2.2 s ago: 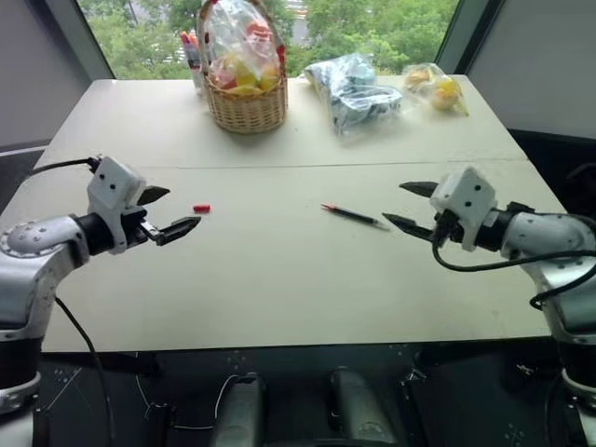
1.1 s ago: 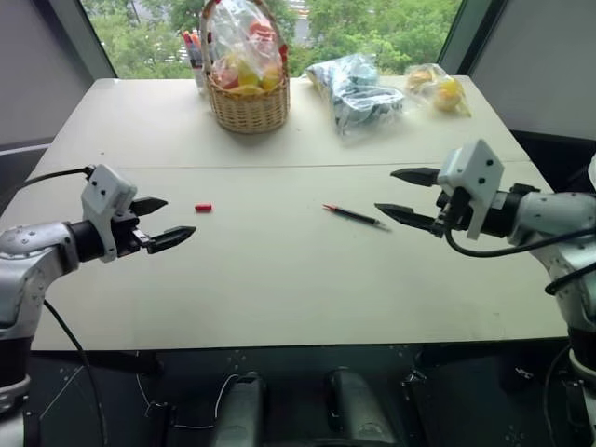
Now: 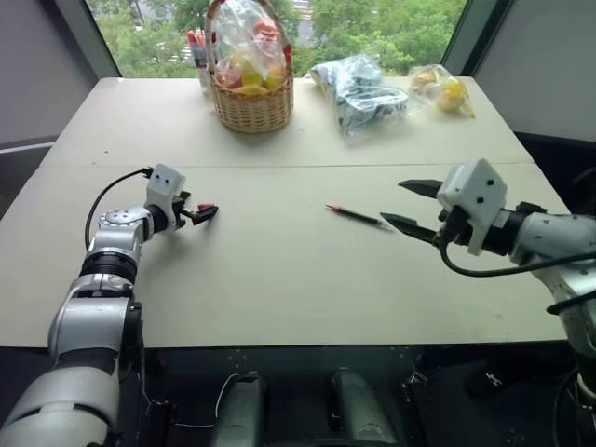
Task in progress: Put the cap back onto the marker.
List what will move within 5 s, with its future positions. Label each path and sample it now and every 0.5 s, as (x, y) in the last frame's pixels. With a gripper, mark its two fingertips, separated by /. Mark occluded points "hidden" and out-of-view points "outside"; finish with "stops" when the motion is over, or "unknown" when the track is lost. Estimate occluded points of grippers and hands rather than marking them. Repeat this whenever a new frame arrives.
red marker cap: (207, 207) (207, 207) (207, 206) (210, 214) (225, 229) (236, 236) (226, 237) (222, 238) (229, 243) (229, 254) (225, 255)
left gripper: (191, 194)/(218, 208) (197, 196)/(219, 208) (204, 200)/(219, 207) (212, 210)/(220, 215) (226, 224)/(234, 230) (238, 230)/(245, 236) (228, 231)/(235, 238) (224, 232)/(231, 239) (230, 235)/(244, 247) (219, 249)/(249, 274) (207, 262)/(236, 285)
right gripper: (398, 183)/(380, 213) (400, 178)/(381, 208) (400, 175)/(381, 205) (396, 176)/(377, 206) (390, 176)/(371, 207) (383, 179)/(365, 209) (376, 181)/(358, 211) (370, 181)/(353, 212) (366, 183)/(352, 215) (353, 184)/(343, 216) (336, 181)/(322, 210)

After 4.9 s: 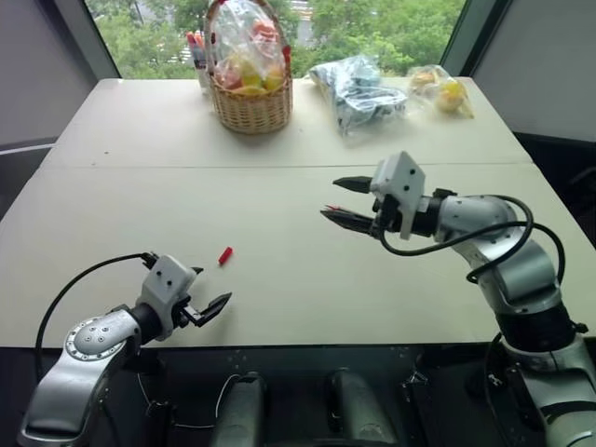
red marker cap: (225, 255) (227, 255) (235, 255) (237, 253) (227, 235) (212, 234) (208, 232) (221, 227) (239, 222) (256, 216) (260, 216)
black marker with red tip: (357, 217) (357, 217) (357, 217) (357, 217) (357, 217) (357, 217) (353, 216) (346, 214) (337, 212) (329, 210) (324, 212)
left gripper: (203, 269)/(232, 293) (218, 249)/(246, 267) (233, 249)/(251, 259) (236, 247)/(243, 252) (230, 230)/(236, 237) (215, 229)/(221, 237) (210, 227)/(216, 235) (225, 223)/(229, 230) (243, 217)/(246, 225) (261, 211)/(263, 220) (265, 211)/(266, 220)
right gripper: (332, 182)/(319, 211) (344, 178)/(330, 207) (354, 173)/(338, 202) (360, 175)/(345, 203) (377, 192)/(365, 215) (345, 204)/(335, 223) (347, 205)/(337, 222) (340, 205)/(333, 218) (331, 205)/(327, 216) (322, 206)/(321, 213) (318, 208)/(317, 216)

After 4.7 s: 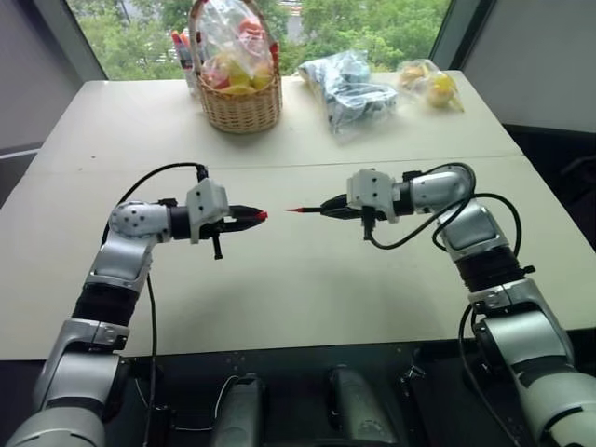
red marker cap: (258, 216) (261, 216) (263, 216) (263, 217) (262, 218) (264, 219) (267, 221) (267, 223) (270, 236) stops
black marker with red tip: (327, 210) (322, 213) (319, 214) (314, 215) (314, 215) (315, 215) (314, 220) (312, 223) (303, 234) stops
left gripper: (263, 211)/(264, 220) (266, 211)/(268, 220) (267, 211)/(269, 220) (268, 213)/(270, 221) (267, 213)/(269, 222) (269, 214)/(270, 223) (271, 216)/(273, 225) (272, 219)/(274, 227) (274, 231)/(276, 240) stops
right gripper: (320, 206)/(319, 213) (316, 209)/(315, 217) (313, 210)/(312, 218) (308, 212)/(307, 220) (308, 212)/(307, 220) (310, 211)/(309, 220) (310, 215)/(309, 224) (308, 220)/(307, 228) (300, 229)/(299, 237) stops

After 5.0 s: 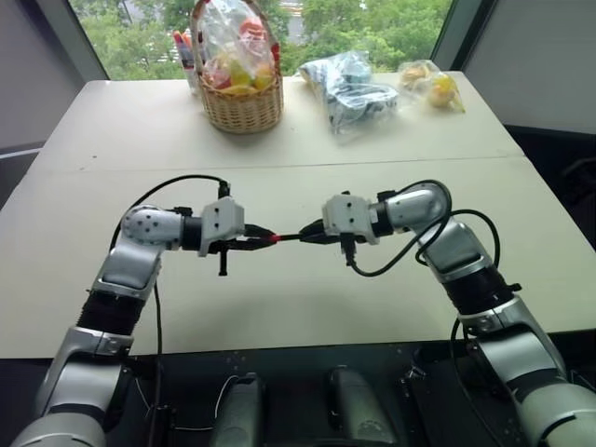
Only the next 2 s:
red marker cap: (270, 238) (285, 233) (340, 180) (419, 179) (463, 203)
black marker with red tip: (303, 236) (317, 229) (368, 189) (436, 196) (472, 221)
left gripper: (275, 234)/(276, 242) (265, 223)/(274, 267) (256, 209)/(275, 246) (268, 208)/(287, 241) (282, 203)/(298, 237)
right gripper: (300, 232)/(299, 240) (312, 225)/(312, 233) (366, 184)/(363, 192) (439, 194)/(433, 198) (474, 212)/(468, 216)

